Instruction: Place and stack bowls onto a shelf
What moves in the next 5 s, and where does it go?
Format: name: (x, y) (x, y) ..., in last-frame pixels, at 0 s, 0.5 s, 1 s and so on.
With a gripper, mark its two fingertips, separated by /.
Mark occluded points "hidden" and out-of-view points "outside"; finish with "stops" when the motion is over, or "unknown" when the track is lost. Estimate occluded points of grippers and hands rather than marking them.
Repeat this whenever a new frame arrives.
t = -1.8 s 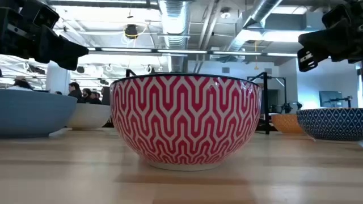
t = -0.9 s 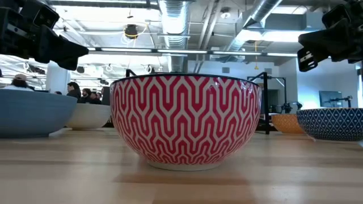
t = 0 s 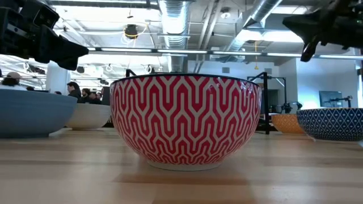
white bowl: (88, 116) (88, 116) (88, 116) (88, 116) (88, 116) (88, 116) (88, 116) (88, 116) (94, 115) (103, 115) (101, 110)
robot's left gripper: (86, 51)/(85, 50) (97, 57)/(97, 57) (99, 41)/(99, 41) (103, 26)/(103, 26) (109, 13)/(112, 10) (101, 63)/(109, 61) (83, 98)/(91, 98) (79, 109)/(87, 110) (83, 111)/(86, 111) (84, 111)/(84, 111) (84, 98)/(84, 98)
robot's right gripper: (283, 20)/(282, 22) (271, 18)/(271, 20) (273, 38)/(274, 40) (250, 33)/(250, 35) (241, 14)/(243, 18) (252, 24)/(259, 32) (257, 26)/(265, 34) (256, 22)/(263, 31) (255, 21)/(263, 29) (255, 16)/(262, 26) (254, 15)/(261, 24)

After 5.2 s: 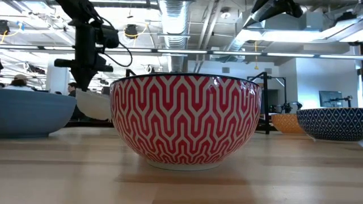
white bowl: (99, 105) (95, 85) (121, 62) (147, 38) (162, 29) (168, 30) (172, 35) (167, 60) (164, 74) stops
robot's left gripper: (83, 92)/(83, 92) (80, 71)/(80, 71) (104, 30)/(104, 30) (132, 24)/(132, 24) (152, 27)/(152, 27) (159, 22)/(159, 22) (158, 30)/(158, 30) (156, 62)/(156, 62) (149, 68)/(149, 68) (148, 70)/(151, 68) (142, 56)/(147, 53)
robot's right gripper: (251, 13)/(257, 22) (240, 14)/(246, 23) (211, 13)/(216, 23) outside/(203, 2) outside/(206, 6) outside (194, 1)/(200, 7) outside/(205, 5) outside/(208, 3) outside/(208, 4) (214, 9)/(222, 17)

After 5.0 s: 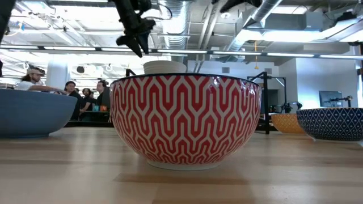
robot's left gripper: (142, 56)/(147, 53) (121, 40)/(127, 33) (95, 41)/(99, 31) (85, 52)/(90, 43) (75, 59)/(79, 54) (74, 62)/(77, 58) (61, 63)/(62, 61) (47, 73)/(50, 69) (34, 101)/(38, 100) (30, 111)/(32, 111) (30, 111)/(31, 111)
robot's right gripper: (214, 9)/(222, 17) (238, 11)/(244, 22) (234, 11)/(236, 25) (230, 2)/(231, 20) (204, 46)/(214, 56) (205, 72)/(216, 79) (184, 69)/(195, 77) (167, 66)/(177, 74) (166, 64)/(175, 72) stops

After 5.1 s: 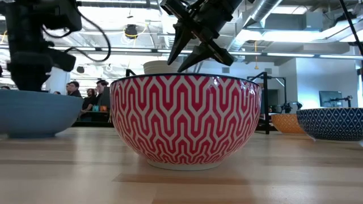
light blue bowl: (32, 113) (87, 79) (130, 49) (146, 39) (168, 20) (183, 24) (170, 41) (166, 60) (166, 65) stops
robot's left gripper: (35, 108)/(35, 108) (88, 79)/(88, 79) (129, 47)/(129, 47) (140, 42)/(140, 42) (135, 28)/(139, 23) (118, 6)/outside (120, 24)/(125, 20) (126, 42)/(130, 38) (130, 48)/(134, 45) (130, 47)/(133, 44) (115, 40)/(119, 37)
robot's right gripper: (165, 62)/(175, 70) (147, 24)/(156, 36) (150, 28)/(164, 43) (163, 42)/(169, 49) (181, 43)/(181, 44) (190, 36)/(191, 36) (173, 50)/(174, 50) (178, 69)/(178, 69) (176, 68)/(179, 70) (173, 51)/(180, 56) (162, 46)/(168, 51)

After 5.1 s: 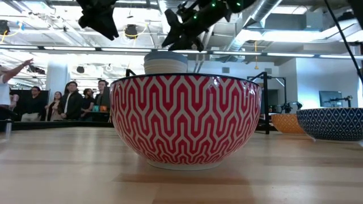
robot's left gripper: (114, 40)/(118, 38) (114, 41)/(118, 38) (114, 41)/(118, 38) (117, 45)/(123, 40) (121, 46)/(127, 39) (96, 44)/(99, 37) (58, 38)/(49, 28) (19, 21)/outside outside outside outside
robot's right gripper: (162, 44)/(168, 49) (161, 51)/(167, 55) (169, 36)/(175, 40) (198, 24)/(202, 30) (211, 5)/(211, 15) outside/(214, 9) (180, 16)/(191, 31) (152, 10)/(164, 27) (98, 9)/(111, 31) (58, 2)/(73, 25) (62, 7)/(77, 29)

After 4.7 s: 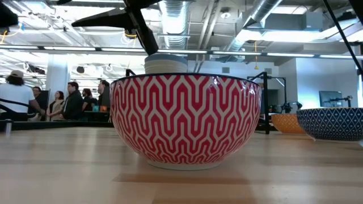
green bowl: hidden hidden hidden (1, 48) (90, 19) (131, 16) (155, 21) (179, 26) (177, 30) (175, 34) (171, 47)
robot's left gripper: outside outside outside outside (89, 29)/(89, 29) (146, 32)/(146, 32) (163, 19)/(163, 19) (164, 17)/(164, 17) (163, 28)/(168, 26) (148, 14)/(156, 12) (140, 23)/(147, 22)
robot's right gripper: (58, 2)/(73, 25) (62, 8)/(77, 29) (67, 10)/(81, 30) outside/(102, 9) outside outside (187, 5)/(190, 8) (192, 24)/(194, 25) (190, 36)/(190, 37) (183, 39)/(184, 40) (181, 56)/(182, 56)

